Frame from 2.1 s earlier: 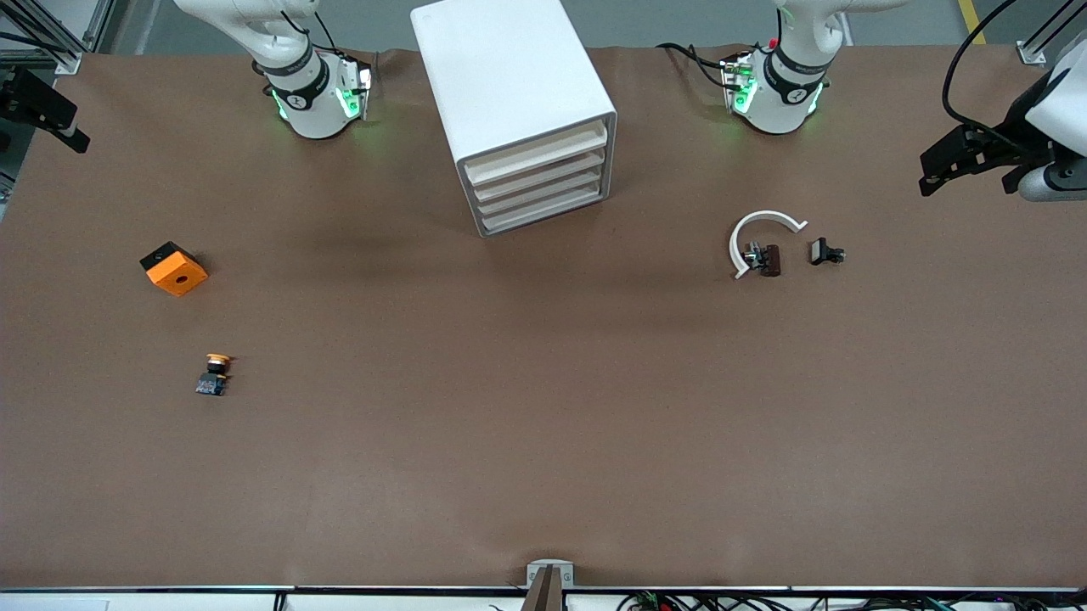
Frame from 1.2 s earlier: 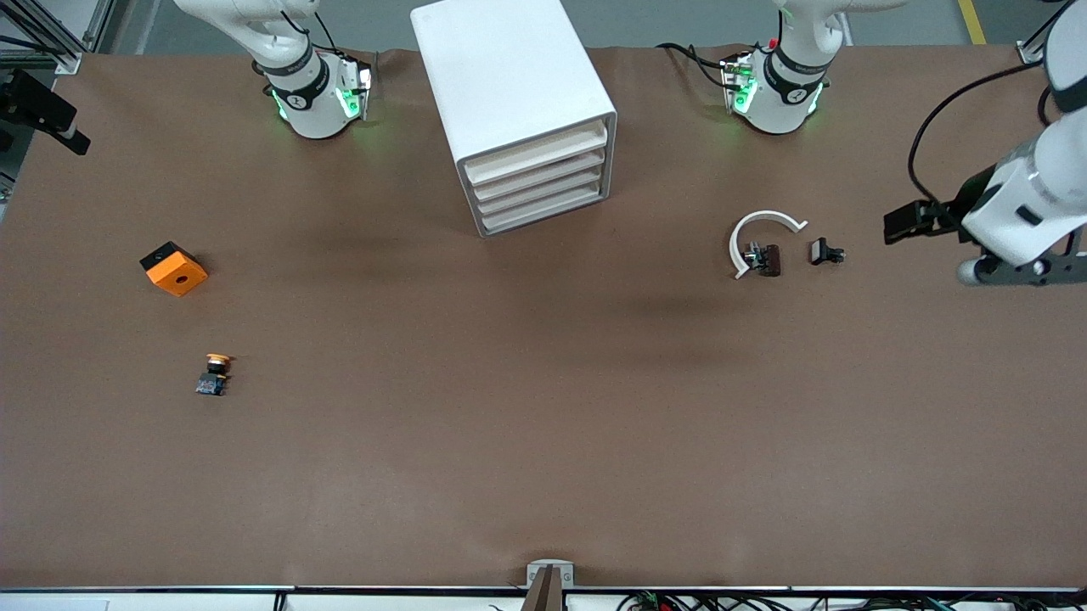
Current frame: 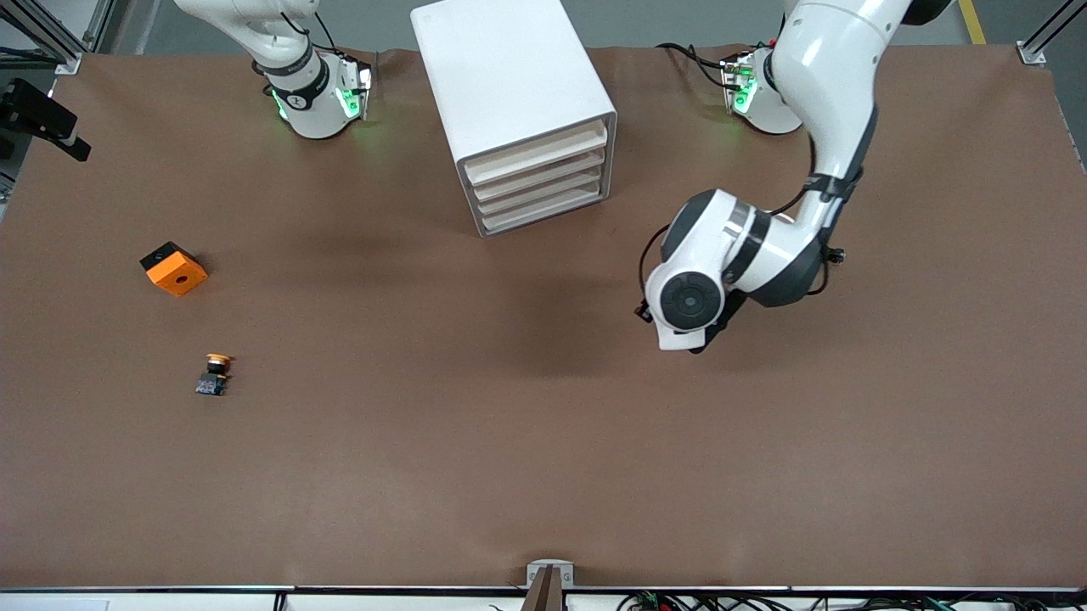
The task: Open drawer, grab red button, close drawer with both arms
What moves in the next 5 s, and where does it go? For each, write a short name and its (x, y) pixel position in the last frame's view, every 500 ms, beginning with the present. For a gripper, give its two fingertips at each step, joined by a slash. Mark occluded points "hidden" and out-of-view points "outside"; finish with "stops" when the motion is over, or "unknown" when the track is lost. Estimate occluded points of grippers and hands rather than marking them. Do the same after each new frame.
white drawer: (520, 129) (520, 129) (520, 129) (520, 129) (520, 129) (520, 129) (520, 129) (528, 147) (536, 165) (544, 183) (545, 189)
robot's left gripper: (649, 299)/(679, 261) (604, 291)/(613, 247) (558, 262)/(563, 219) (534, 246)/(534, 204) (528, 224)/(522, 190) (527, 201)/(522, 179) (525, 184)/(522, 171) (525, 180)/(524, 175) (536, 206)/(535, 201) (547, 235)/(546, 230) (554, 269)/(551, 249)
robot's right gripper: (15, 154)/(86, 156) (40, 189)/(108, 193) (68, 225)/(132, 228) (73, 235)/(136, 238) (72, 234)/(135, 238) (71, 234)/(135, 238) (71, 234)/(135, 238) (71, 234)/(134, 238) (69, 234)/(132, 238) (88, 231)/(149, 243) (155, 222)/(213, 245)

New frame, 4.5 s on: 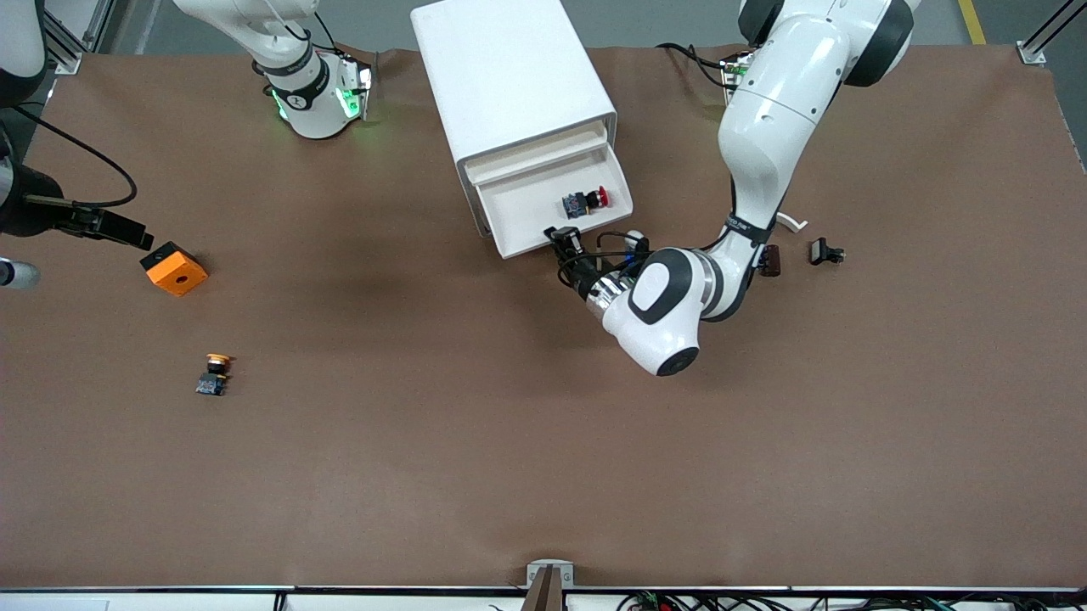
robot's left gripper: (547, 234)/(546, 229) (554, 268)/(551, 249) (574, 301)/(575, 255) (646, 358)/(652, 302) (715, 358)/(730, 300) (758, 338)/(797, 291) (804, 314)/(859, 280) (820, 289)/(882, 267) (816, 266)/(879, 256) (749, 264)/(809, 260) (700, 275)/(755, 268)
robot's right gripper: (87, 231)/(148, 243) (153, 222)/(210, 245) (237, 202)/(290, 234) (341, 186)/(387, 224) (431, 175)/(466, 220) (500, 185)/(523, 231) (547, 202)/(564, 246) (560, 195)/(576, 239) (565, 196)/(579, 240) (572, 198)/(585, 236) (576, 207)/(583, 226)

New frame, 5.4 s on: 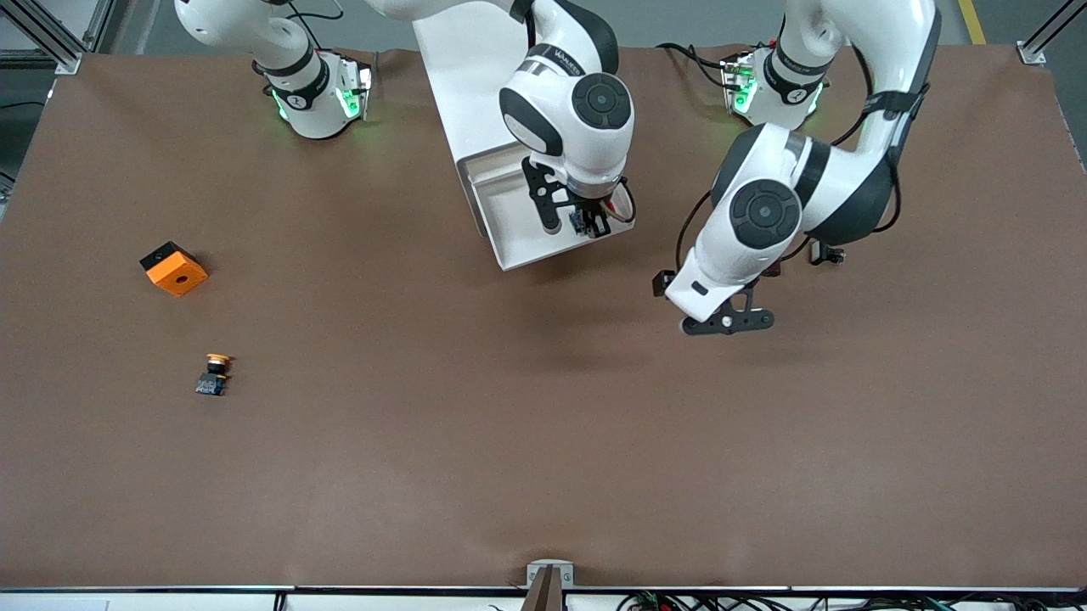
white drawer: (547, 197) (547, 197) (547, 197) (541, 180) (528, 149) (520, 129) stops
red button with black base: (589, 214) (564, 221) (474, 255) (368, 299) (311, 331) (298, 340) (280, 343) (256, 350) (257, 360) (262, 371) (264, 373)
robot's left gripper: (667, 295)/(719, 290) (622, 307)/(669, 302) (574, 288)/(619, 279) (553, 253)/(596, 240) (541, 210)/(584, 199) (531, 193)/(573, 180) (554, 252)/(595, 228) (641, 316)/(685, 287) (769, 323)/(824, 305) (880, 295)/(946, 287) (894, 236)/(968, 232)
robot's right gripper: (581, 210)/(588, 228) (547, 215)/(562, 231) (464, 250)/(486, 260) (346, 310)/(370, 314) (300, 344)/(323, 346) (281, 349)/(303, 352) (274, 345)/(293, 348) (241, 355)/(260, 360) (248, 368)/(268, 372) (252, 379)/(271, 383) (250, 379)/(275, 384)

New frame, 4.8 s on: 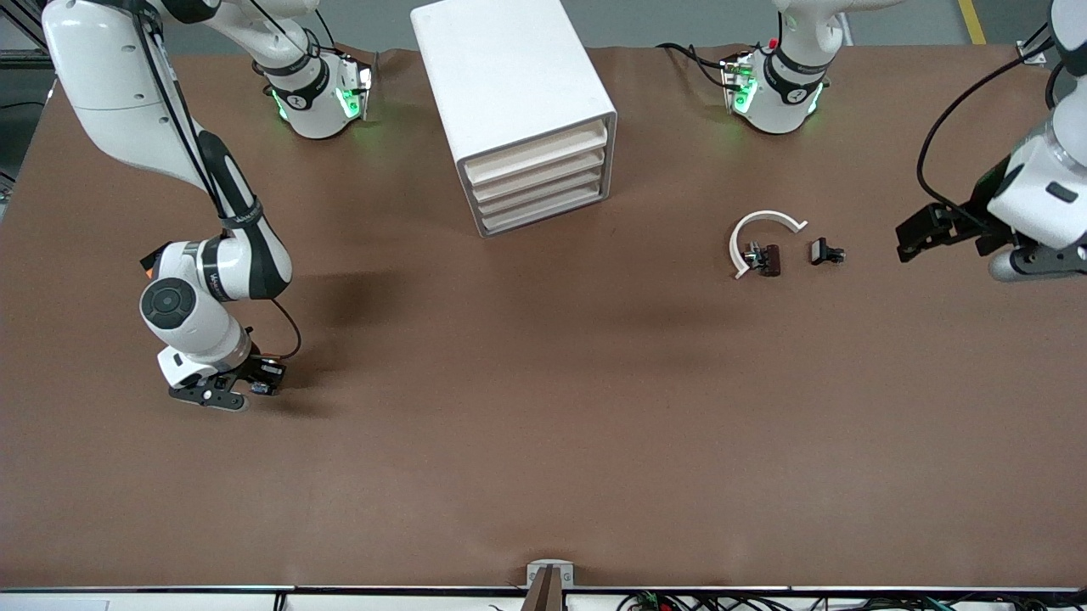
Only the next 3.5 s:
robot's left gripper: (902, 255)/(975, 249) (896, 201)/(970, 196) (898, 189)/(971, 186) (902, 188)/(976, 187) (903, 187)/(978, 187) stops
robot's right gripper: (252, 381)/(271, 384) (236, 379)/(280, 387) (220, 372)/(269, 379) (189, 330)/(244, 333) (136, 283)/(198, 285) (109, 272)/(175, 274) (53, 247)/(126, 251) (50, 230)/(118, 238)

